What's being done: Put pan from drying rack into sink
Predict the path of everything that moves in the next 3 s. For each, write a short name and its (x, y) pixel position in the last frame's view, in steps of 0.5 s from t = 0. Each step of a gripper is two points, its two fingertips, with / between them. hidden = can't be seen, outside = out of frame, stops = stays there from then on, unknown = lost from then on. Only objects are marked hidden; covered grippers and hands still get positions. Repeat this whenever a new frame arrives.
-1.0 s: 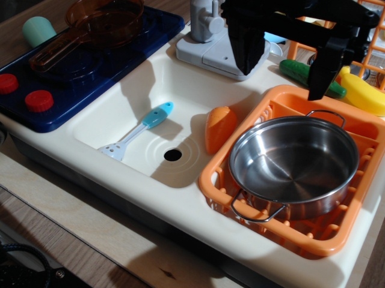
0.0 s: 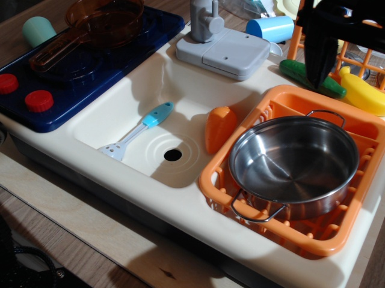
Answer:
steel pan with two handles: (293, 167) (293, 167) (293, 167) (293, 167) (293, 167) (291, 162) (286, 104)
black robot gripper: (315, 89)/(384, 115) (330, 115)/(384, 141) (318, 143)/(384, 169) (319, 168)/(381, 191) (315, 187)/(361, 200) (333, 178)/(350, 185) (333, 116)/(346, 124)

